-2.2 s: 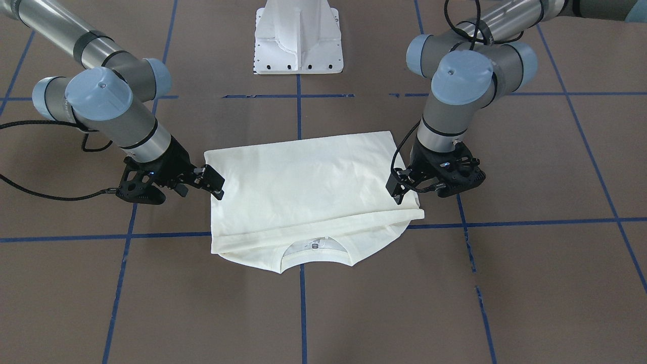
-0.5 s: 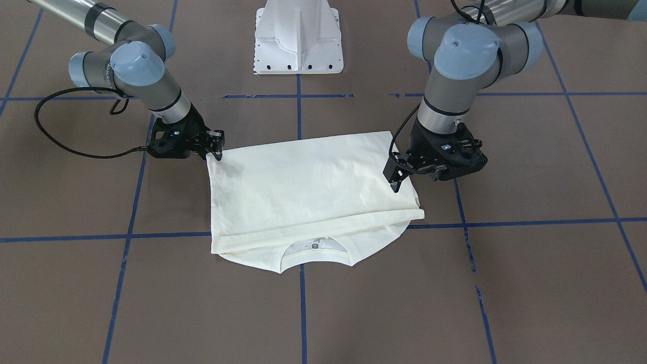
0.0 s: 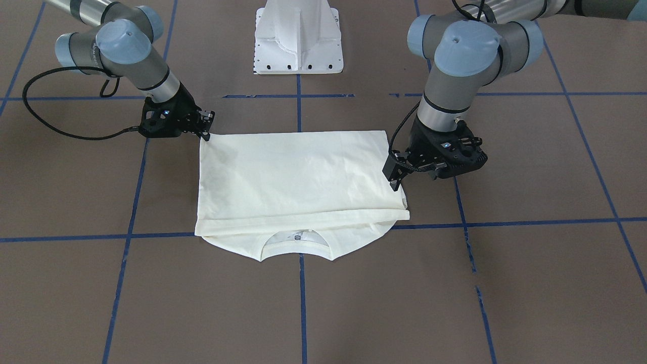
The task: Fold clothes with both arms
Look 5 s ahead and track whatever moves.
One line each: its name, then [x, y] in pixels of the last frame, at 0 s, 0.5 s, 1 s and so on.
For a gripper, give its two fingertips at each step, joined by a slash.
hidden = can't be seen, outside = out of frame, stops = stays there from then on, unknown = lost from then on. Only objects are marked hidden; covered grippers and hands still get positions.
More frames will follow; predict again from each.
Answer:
white T-shirt: [298, 190] [278, 167] [258, 144] [255, 140] [255, 140] [255, 140] [255, 140] [255, 140] [256, 141] [271, 153] [286, 166]
robot's left gripper: [430, 179]/[394, 188] [429, 178]/[394, 188] [426, 176]/[391, 186] [389, 139]/[359, 148] [360, 109]/[335, 120] [360, 113]/[337, 124] [361, 120]/[341, 130] [360, 125]/[344, 133] [355, 127]/[347, 131] [357, 137]/[357, 137] [380, 190]/[380, 190]
robot's right gripper: [204, 127]/[202, 127] [200, 82]/[198, 82] [209, 60]/[201, 61] [215, 74]/[186, 78] [214, 85]/[185, 90] [216, 87]/[186, 92] [216, 88]/[186, 93] [215, 90]/[185, 94] stops

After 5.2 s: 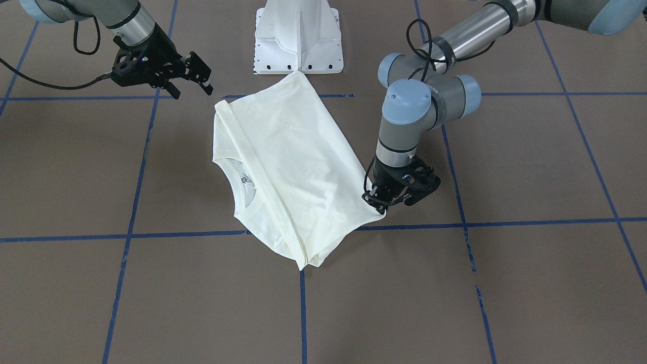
white T-shirt: [291, 170] [296, 184] [301, 199] [304, 205] stops
robot's left gripper: [381, 211]/[381, 211] [366, 251]/[365, 252] [366, 279]/[365, 280] [370, 284]/[363, 287] [389, 269]/[358, 279] [407, 221]/[370, 228] [413, 192]/[376, 196] [413, 189]/[377, 193] [409, 187]/[374, 191] stops
robot's right gripper: [211, 94]/[181, 98] [210, 96]/[180, 99] [209, 97]/[179, 101] [208, 101]/[178, 104] [208, 108]/[178, 110] [239, 120]/[205, 120] [281, 126]/[247, 127] [288, 127]/[255, 126] [281, 125]/[249, 124] [275, 125]/[243, 123] [266, 128]/[234, 125]

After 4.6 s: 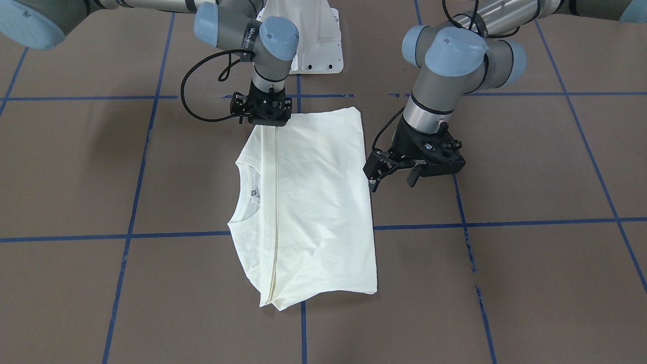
robot's left gripper: [408, 186]/[372, 190] [404, 185]/[369, 188] [402, 184]/[366, 187] [399, 182]/[364, 186] [386, 166]/[355, 172] [362, 117]/[338, 128] [360, 106]/[339, 120] [360, 109]/[342, 121] [356, 112]/[345, 120] stops
robot's right gripper: [273, 125]/[241, 122] [264, 130]/[232, 126] [252, 137]/[219, 132] [228, 136]/[193, 133] [246, 128]/[209, 128] [263, 121]/[227, 126] stops

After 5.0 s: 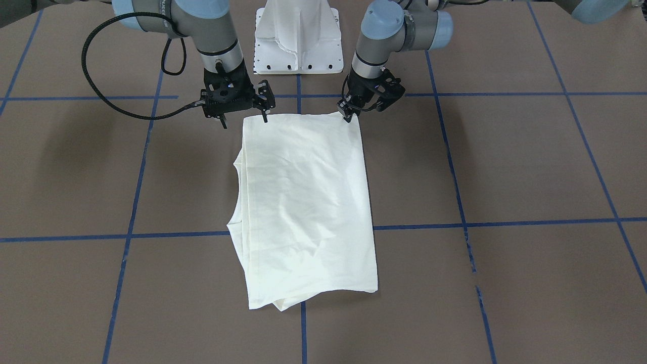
robot's left gripper: [356, 116]/[346, 122] [350, 117]/[349, 118] [351, 110]/[350, 111] stops
robot's right gripper: [264, 121]/[228, 127] [263, 122]/[227, 128] [266, 120]/[231, 121] [273, 118]/[241, 112] [272, 123]/[242, 116] [276, 128]/[246, 122] [272, 128]/[243, 122] [270, 128]/[242, 122] [271, 128]/[244, 122] [270, 128]/[250, 124] [265, 129]/[254, 127]

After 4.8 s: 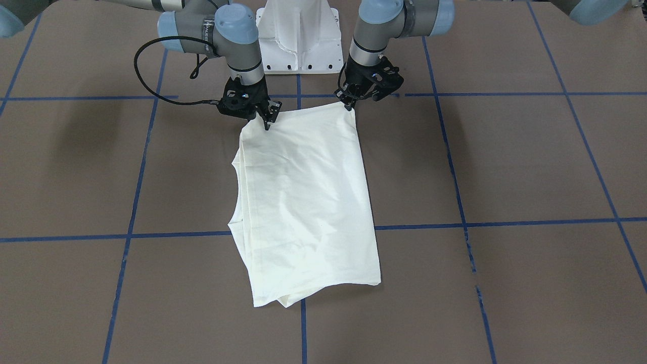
white T-shirt: [306, 201] [306, 201] [306, 201] [306, 200] [306, 185] [305, 170] [305, 164] [307, 179] [308, 192] stops
robot's left gripper: [349, 110]/[348, 110] [349, 110]/[348, 110] [348, 109]/[347, 110] [346, 106]/[346, 107] [334, 76]/[333, 76] [333, 57]/[332, 57] [344, 86]/[343, 87] [357, 147]/[356, 148] [368, 191]/[366, 192] [397, 205]/[370, 218] [395, 206]/[364, 214]
robot's right gripper: [267, 129]/[253, 126] [264, 129]/[255, 127] [264, 125]/[262, 125] [263, 123]/[261, 122] [261, 93]/[259, 92] [262, 84]/[260, 84] [262, 125]/[260, 125] [269, 181]/[267, 181] [276, 216]/[271, 214] [272, 234]/[243, 227] [259, 240]/[223, 231]

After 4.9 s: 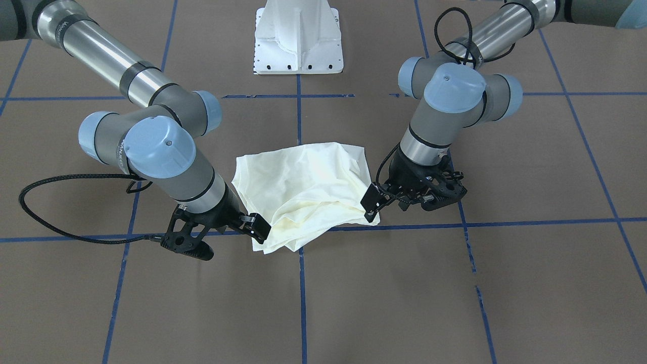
white T-shirt: [304, 191] [304, 191] [304, 191] [305, 190] [307, 187] [309, 184] stops
robot's left gripper: [400, 210]/[369, 220] [371, 181]/[343, 185] [359, 170]/[333, 173] [349, 161]/[323, 162] [350, 151]/[324, 150] [344, 134]/[319, 131] [348, 116]/[323, 111] [374, 116]/[349, 110] [458, 149]/[425, 144] [592, 154]/[546, 150] outside/[622, 120]
robot's right gripper: [262, 240]/[226, 231] [245, 236]/[207, 228] [232, 233]/[193, 225] [229, 233]/[190, 225] [226, 233]/[186, 225] [224, 234]/[185, 226] [217, 238]/[177, 229] [188, 237]/[147, 231] [102, 225]/[56, 226] [1, 187]/outside outside

